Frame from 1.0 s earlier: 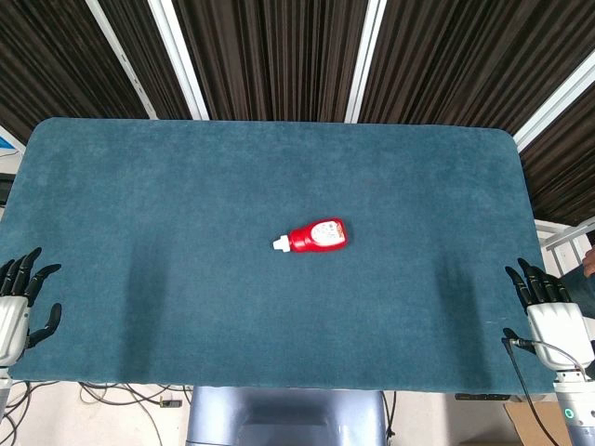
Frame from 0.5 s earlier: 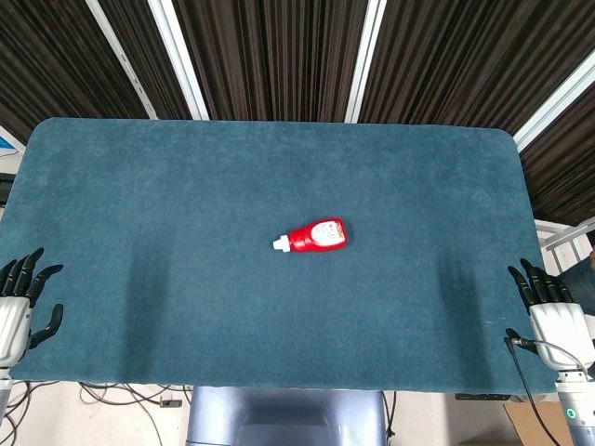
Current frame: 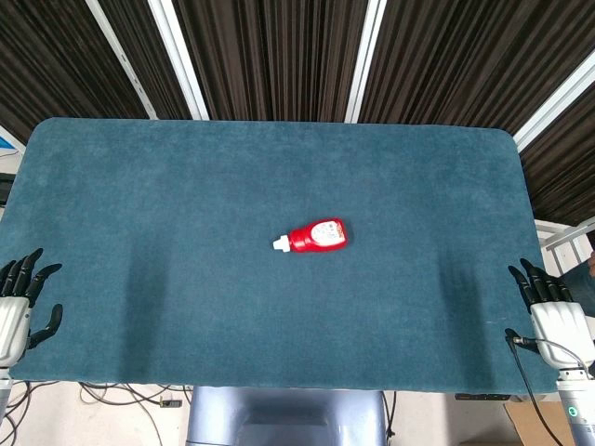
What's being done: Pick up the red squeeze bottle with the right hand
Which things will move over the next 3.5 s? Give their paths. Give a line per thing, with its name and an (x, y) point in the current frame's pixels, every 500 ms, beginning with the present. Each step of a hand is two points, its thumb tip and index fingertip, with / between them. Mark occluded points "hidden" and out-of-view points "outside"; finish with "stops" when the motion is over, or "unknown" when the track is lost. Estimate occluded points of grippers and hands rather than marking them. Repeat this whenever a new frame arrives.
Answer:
red squeeze bottle: (315, 236) (315, 236) (315, 236) (315, 236) (315, 236) (308, 240) (333, 215) (402, 187)
right robot hand: (508, 330)/(509, 267) (470, 305)/(453, 246) (390, 272)/(363, 218) (342, 262)/(312, 214) (330, 257)/(307, 218) (325, 260)/(304, 223) (344, 239)/(331, 196) (399, 219)/(407, 164)

